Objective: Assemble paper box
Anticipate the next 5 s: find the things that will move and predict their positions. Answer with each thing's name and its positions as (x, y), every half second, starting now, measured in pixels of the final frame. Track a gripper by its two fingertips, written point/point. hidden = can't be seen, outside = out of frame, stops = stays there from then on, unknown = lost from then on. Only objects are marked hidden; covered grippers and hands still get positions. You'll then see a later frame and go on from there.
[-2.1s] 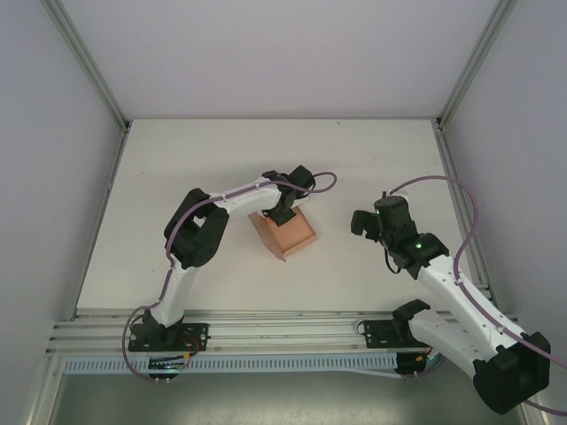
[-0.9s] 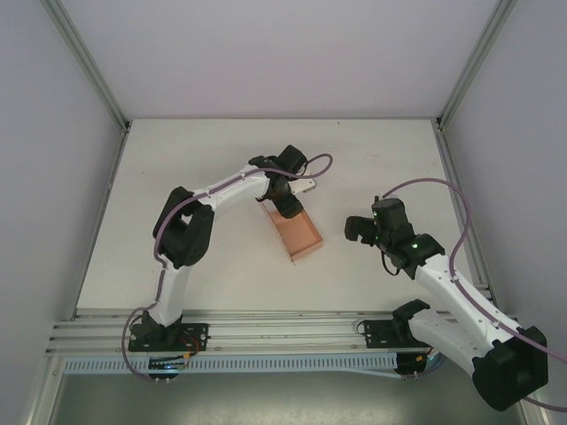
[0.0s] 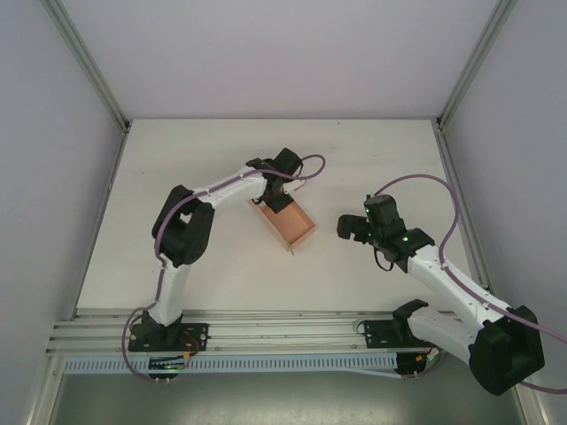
salmon-pink paper box: (283, 220) (293, 217) (302, 213) (310, 210) (309, 209) (309, 208) (309, 211) (310, 216) (311, 221) stops
robot's left gripper: (278, 198)/(278, 198) (284, 174)/(284, 174) (283, 175)/(283, 175) (274, 170)/(274, 170) (274, 175)/(274, 176) (274, 175)/(278, 176) (258, 164)/(292, 176) (205, 180)/(240, 181) (188, 209)/(220, 204) (183, 217)/(215, 210) (188, 215)/(218, 209)
robot's right gripper: (343, 222)/(374, 223) (320, 203)/(345, 207) (323, 199)/(333, 202) (324, 193)/(324, 193) (324, 195)/(325, 195) (327, 195)/(327, 195) (330, 194)/(330, 194) (316, 204)/(316, 204) (283, 202)/(283, 202) (286, 224)/(268, 206) (305, 182)/(329, 155)

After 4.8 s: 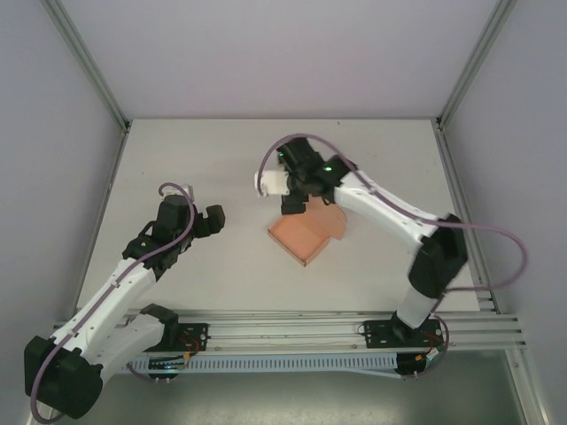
salmon-pink paper box: (307, 222) (304, 223) (291, 228) (291, 240) (290, 242) (291, 242) (285, 209) (289, 199) (289, 201) (287, 210) (286, 221)
robot's left gripper: (185, 215)/(216, 208) (193, 217)/(223, 212) (204, 211)/(234, 211) (228, 211)/(252, 224) (249, 212)/(263, 228) (261, 228)/(264, 232) (256, 197)/(257, 197) (267, 182)/(268, 182) (267, 180)/(267, 180) (269, 197)/(272, 197) (251, 209)/(276, 211)
robot's right gripper: (283, 200)/(280, 165) (324, 208)/(345, 197) (312, 205)/(312, 205) (302, 208)/(300, 197) (315, 220)/(311, 201) (317, 218)/(316, 212) (311, 188)/(312, 187) (312, 182)/(313, 182) (308, 187)/(308, 187) (312, 201)/(312, 201) (309, 209)/(309, 209)

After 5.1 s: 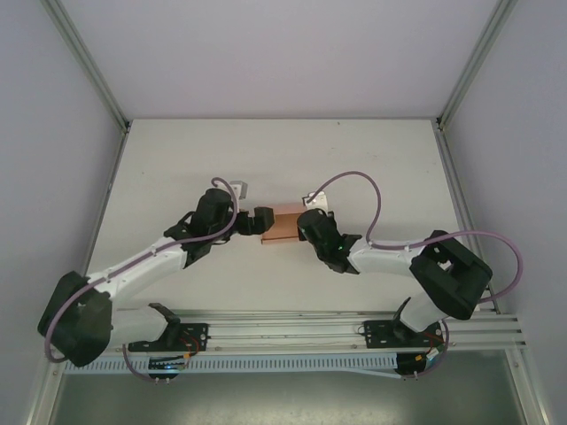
salmon-pink paper box: (285, 223) (281, 225) (282, 225) (284, 224) (283, 226) (281, 228) (285, 224) (297, 209) (309, 213) (314, 217) (313, 217)
robot's left gripper: (245, 210)/(271, 211) (234, 216)/(260, 205) (250, 222)/(267, 214) (259, 220)/(267, 216) (258, 219)/(260, 218) (257, 221)/(257, 220) (253, 221)/(258, 219) (266, 183)/(288, 205) (286, 199)/(297, 231) (288, 201)/(296, 229) (291, 210)/(295, 225)
robot's right gripper: (308, 210)/(309, 210) (306, 214)/(306, 214) (297, 232)/(318, 225) (318, 223)/(350, 220) (312, 221)/(338, 221) (291, 219)/(310, 221) (288, 216)/(296, 219) (306, 199)/(311, 204) (321, 204)/(325, 214) (324, 209)/(328, 220) (325, 207)/(329, 219)

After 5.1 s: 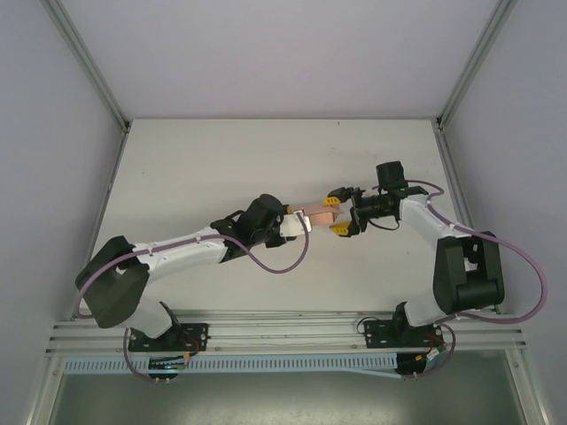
salmon-pink paper box: (313, 217) (304, 230) (296, 235) stops
robot's left gripper: (291, 211)/(295, 225) (283, 226)/(286, 239) (276, 233)/(279, 246) (277, 233)/(279, 245) (277, 230)/(279, 242) (278, 228)/(281, 240) (277, 228)/(280, 239) (277, 228)/(279, 239) (277, 227)/(280, 239) (280, 205)/(290, 232) (257, 215)/(266, 225)
robot's right gripper: (323, 203)/(330, 224) (359, 176)/(380, 188) (328, 206)/(347, 194) (315, 223)/(324, 213) (319, 221)/(319, 221) (317, 220)/(319, 218) (316, 214)/(317, 214) (316, 213)/(316, 213) (317, 220)/(317, 220) stops

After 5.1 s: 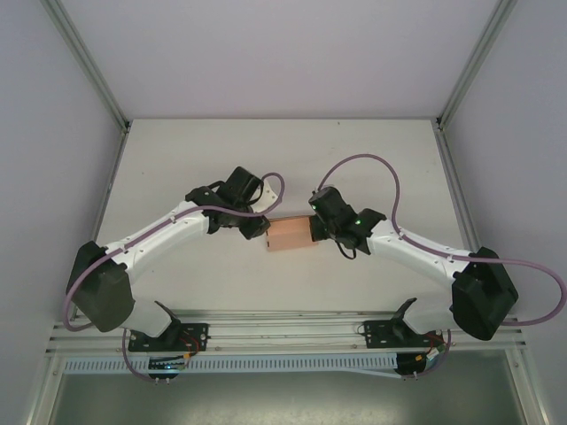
robot's left gripper: (258, 215)/(265, 223) (264, 217)/(264, 217) (267, 216)/(267, 216) (266, 218)/(266, 218) (267, 226)/(267, 226) (269, 226)/(269, 226) (270, 226)/(270, 226) (257, 227)/(279, 234) (248, 217)/(277, 217) (269, 229)/(276, 228) (273, 228)/(274, 228)
robot's right gripper: (318, 219)/(318, 219) (317, 220)/(317, 220) (317, 223)/(317, 223) (317, 223)/(317, 223) (318, 225)/(318, 225) (305, 232)/(325, 228) (322, 213)/(344, 214) (321, 220)/(341, 223) (320, 220)/(339, 222) (319, 223)/(335, 221) (319, 228)/(330, 225)

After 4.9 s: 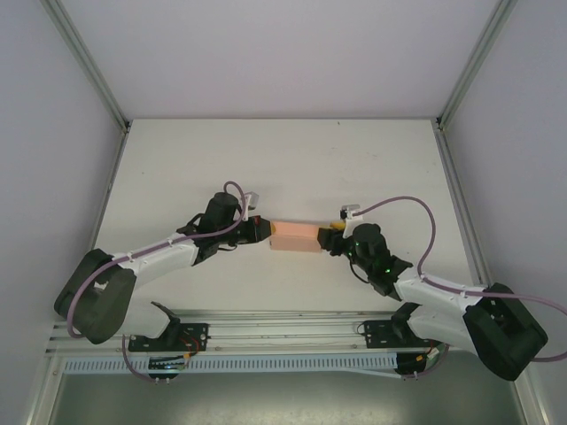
salmon-pink paper box: (296, 236) (294, 236) (295, 235) (295, 234) (298, 232) (303, 231) (305, 230) (307, 231) stops
robot's left gripper: (273, 228)/(273, 228) (262, 196)/(288, 198) (237, 206)/(266, 206) (252, 220)/(270, 220) (268, 218)/(274, 218) (276, 218)/(280, 218) (278, 218)/(280, 218) (280, 217)/(280, 217) (283, 216)/(283, 216) stops
robot's right gripper: (319, 227)/(330, 224) (303, 218)/(322, 207) (293, 225)/(312, 204) (299, 228)/(317, 211) (304, 222)/(325, 213) (320, 219)/(341, 219) (325, 223)/(327, 224) (329, 223)/(330, 223) (329, 221)/(335, 224) (317, 218)/(343, 208) (312, 236)/(325, 213)

